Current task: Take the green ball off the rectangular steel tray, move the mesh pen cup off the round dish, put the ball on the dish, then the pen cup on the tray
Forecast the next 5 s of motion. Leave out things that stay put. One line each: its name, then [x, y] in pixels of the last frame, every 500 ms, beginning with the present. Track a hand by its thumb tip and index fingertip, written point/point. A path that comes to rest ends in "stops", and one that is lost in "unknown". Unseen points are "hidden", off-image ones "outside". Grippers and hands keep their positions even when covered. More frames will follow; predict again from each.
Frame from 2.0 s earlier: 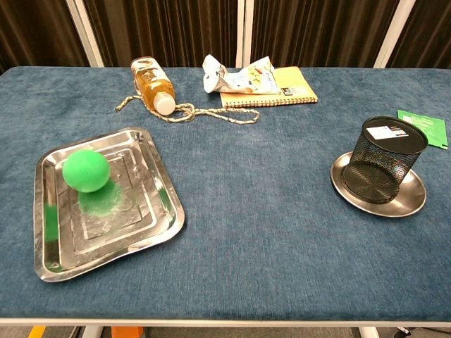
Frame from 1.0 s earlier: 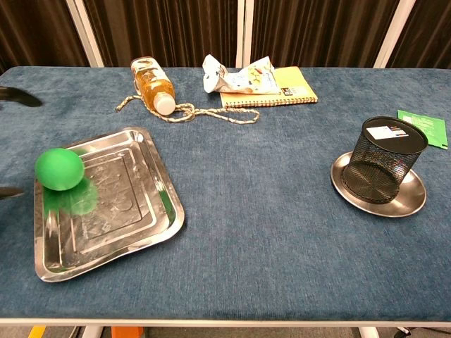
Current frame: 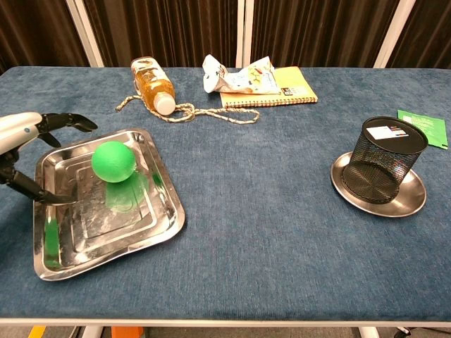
green ball: [113, 162] [90, 164] [88, 157] [111, 132] [207, 148] [231, 180] [238, 170] [237, 155] [233, 154] stops
black mesh pen cup: [383, 159] [383, 159] [383, 159] [383, 159] [383, 159] [383, 159] [383, 159] [383, 159] [383, 159] [380, 157] [374, 146]
left hand: [75, 200]/[96, 127] [88, 200]/[111, 135] [98, 181]/[115, 136] [122, 149]/[131, 116] [217, 166]/[228, 135] [242, 197]/[253, 168] [234, 201]/[267, 131] [142, 165]/[168, 89] [11, 175]/[20, 90] [5, 180]/[13, 96] [2, 180]/[9, 97]
right hand: outside outside outside outside outside outside outside outside [450, 151]/[421, 71] [387, 173]/[353, 95] [372, 160]/[344, 105]

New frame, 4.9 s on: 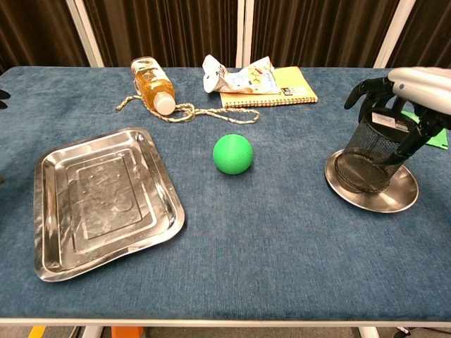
green ball: [233, 154] [233, 154] [233, 154] [233, 154] [233, 154] [233, 154] [233, 154] [233, 154] [233, 154] [234, 155] [242, 149]
black mesh pen cup: [376, 149] [369, 134] [306, 160] [264, 182] [246, 193] stops
right hand: [374, 163]/[346, 108] [366, 149]/[338, 95] [308, 182]/[266, 124] [266, 207]/[218, 150] [257, 213]/[192, 134] [289, 146]/[225, 41] [308, 126]/[249, 52] [281, 149]/[218, 99] [272, 162]/[202, 124] [266, 166]/[208, 143] [267, 159]/[222, 141]

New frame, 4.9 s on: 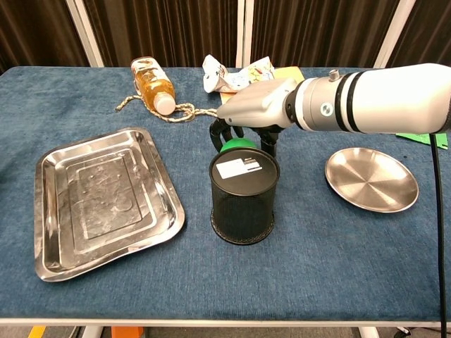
green ball: [239, 157] [256, 116] [364, 134] [374, 160] [371, 155] [373, 166] [368, 162] [365, 157] stops
black mesh pen cup: [244, 195] [244, 195] [244, 195] [244, 195] [244, 195] [244, 195] [244, 195] [244, 195] [241, 189] [200, 165] [128, 145]
left hand: outside outside [0, 187]/[6, 106] [0, 187]/[5, 104] [0, 181]/[6, 96] [73, 181]/[98, 89] [158, 203]/[211, 95] [197, 220]/[268, 126] [212, 211]/[273, 138] [182, 180]/[228, 123] [112, 159]/[149, 103]
right hand: [265, 166]/[218, 150] [273, 131]/[236, 106] [379, 153]/[342, 122] [388, 178]/[354, 147] [404, 164]/[355, 97] outside outside outside outside outside outside

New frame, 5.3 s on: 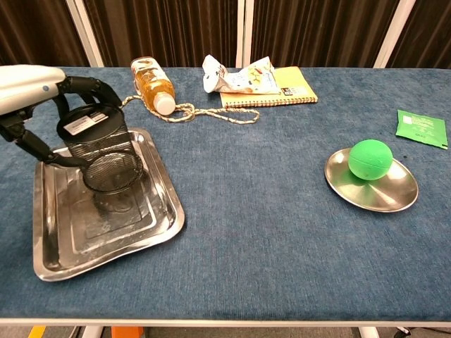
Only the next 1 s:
green ball: [370, 160] [363, 157] [361, 155]
black mesh pen cup: [101, 148] [101, 157] [105, 154]
left hand: [86, 163]/[121, 105] [71, 173]/[113, 86] outside

